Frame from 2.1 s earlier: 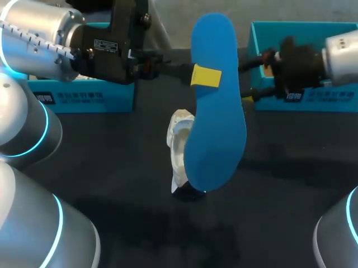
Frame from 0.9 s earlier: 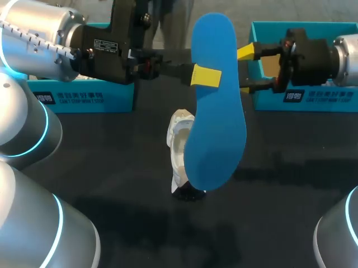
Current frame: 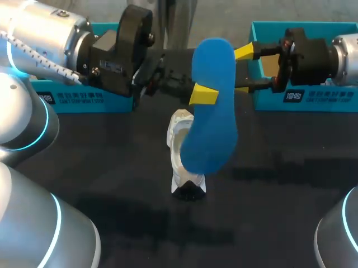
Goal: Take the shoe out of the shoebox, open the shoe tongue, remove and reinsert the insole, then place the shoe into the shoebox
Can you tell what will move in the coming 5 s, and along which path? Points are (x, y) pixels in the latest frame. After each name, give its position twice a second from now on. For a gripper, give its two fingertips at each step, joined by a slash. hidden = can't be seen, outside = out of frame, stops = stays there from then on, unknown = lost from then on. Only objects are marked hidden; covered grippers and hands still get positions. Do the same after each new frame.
black and blue insole: (211, 109) (208, 93) (213, 90) (204, 86) (195, 82) (194, 81) (204, 84) (214, 88) (217, 91) (217, 93) (216, 96)
robot's left gripper: (217, 95)/(217, 97) (212, 87)/(212, 89) (215, 86)/(215, 89) (206, 93)/(205, 96) (190, 96)/(189, 97) (192, 92)/(191, 93) (205, 95)/(205, 96) (219, 99)/(219, 100) (219, 101)/(218, 102) (218, 96)/(213, 106) (207, 73)/(190, 101)
robot's right gripper: (233, 58)/(232, 83) (233, 57)/(232, 83) (233, 57)/(231, 83) (233, 57)/(231, 83) (233, 57)/(231, 83) (231, 58)/(230, 84) (224, 57)/(224, 86) (222, 64)/(222, 81) (223, 73)/(223, 74) (224, 76)/(224, 77) (221, 81)/(221, 83)

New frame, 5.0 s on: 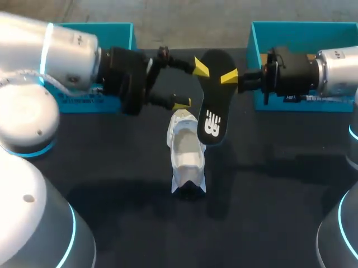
black and blue insole: (216, 96) (213, 100) (209, 104) (208, 104) (207, 105) (206, 105) (207, 105) (209, 105) (211, 103) (212, 101) (214, 99)
robot's left gripper: (207, 73)/(190, 101) (192, 56)/(169, 86) (189, 38)/(159, 65) (197, 28)/(160, 47) (202, 27)/(161, 36) (207, 29)/(164, 31) (211, 26)/(168, 28) (211, 30)/(168, 35) (196, 44)/(157, 56) (182, 57)/(149, 75) (172, 65)/(146, 88)
robot's right gripper: (221, 81)/(221, 83) (218, 86)/(218, 87) (214, 89)/(214, 91) (213, 90)/(213, 91) (211, 89)/(212, 90) (211, 90)/(211, 91) (211, 90)/(212, 91) (213, 89)/(213, 90) (215, 89)/(215, 90) (215, 89)/(216, 90) (219, 83)/(219, 85)

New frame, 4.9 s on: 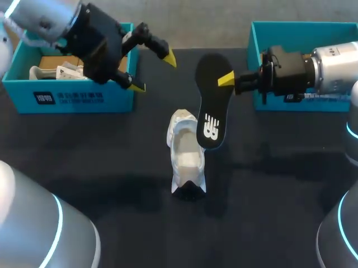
black and blue insole: (214, 100) (213, 96) (213, 93) (211, 93) (207, 96) (206, 97) (206, 98) (207, 98) (207, 98) (206, 99) (203, 101)
robot's left gripper: (173, 64)/(146, 86) (171, 62)/(156, 90) (176, 66)/(172, 95) (181, 67)/(184, 96) (192, 67)/(194, 91) (200, 68)/(200, 84) (202, 75)/(202, 85) (203, 81)/(203, 82) (204, 81)/(204, 83) (203, 82)/(203, 84) (199, 86)/(199, 87)
robot's right gripper: (218, 84)/(218, 85) (219, 80)/(219, 81) (218, 77)/(218, 79) (216, 77)/(216, 79) (213, 81)/(213, 82) (211, 81)/(211, 82) (211, 81)/(212, 83) (212, 82)/(212, 84) (213, 83)/(213, 84) (218, 72)/(219, 93) (236, 83)/(239, 111)

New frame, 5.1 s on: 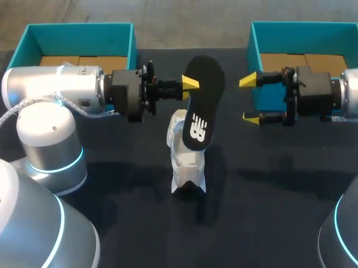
black and blue insole: (202, 102) (202, 102) (202, 102) (202, 102) (202, 102) (202, 102) (202, 102) (197, 106) (188, 116) (181, 136) (179, 140)
robot's left gripper: (198, 86)/(198, 87) (198, 86)/(198, 87) (198, 86)/(198, 87) (198, 86)/(198, 87) (198, 86)/(198, 87) (198, 86)/(198, 87) (198, 86)/(198, 87) (198, 90)/(198, 92) (185, 108)/(185, 110) (180, 124)/(180, 125) (180, 125)/(180, 127)
robot's right gripper: (240, 86)/(243, 114) (247, 91)/(250, 119) (247, 104)/(255, 128) (248, 126)/(259, 146) (236, 141)/(249, 159) (224, 143)/(236, 161) stops

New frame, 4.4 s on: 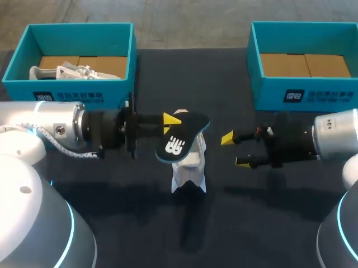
black and blue insole: (182, 135) (180, 139) (178, 143) (176, 146) (178, 147) (178, 148) (178, 151) (178, 153) (178, 156) (180, 157) (184, 156)
robot's left gripper: (181, 123)/(181, 125) (180, 124)/(180, 126) (180, 130)/(180, 131) (175, 136)/(175, 138) (177, 140)/(177, 141) (181, 141)/(181, 143) (176, 143)/(177, 144) (176, 146)/(176, 148) (174, 152)/(174, 153) (177, 153)/(177, 154) (180, 153)/(181, 154)
robot's right gripper: (222, 143)/(235, 161) (222, 143)/(235, 161) (222, 143)/(235, 161) (225, 143)/(239, 160) (216, 151)/(235, 164) (207, 151)/(227, 164) (207, 151)/(227, 164) (214, 154)/(235, 167) stops

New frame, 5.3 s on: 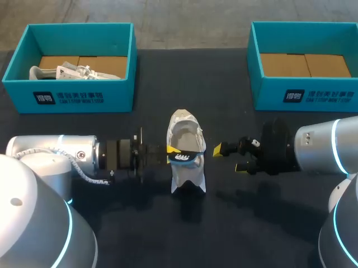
black and blue insole: (185, 156) (188, 154) (189, 153) (188, 155) (186, 156) (187, 154) (187, 151) (187, 152) (187, 148) stops
robot's left gripper: (180, 153)/(180, 154) (182, 152)/(182, 153) (186, 149)/(186, 150) (185, 146)/(185, 155) (182, 154)/(182, 155) (183, 151)/(183, 153) (185, 147)/(184, 152) (184, 149)/(184, 156) (184, 152)/(184, 154) (187, 147)/(187, 151) (184, 151)/(184, 157)

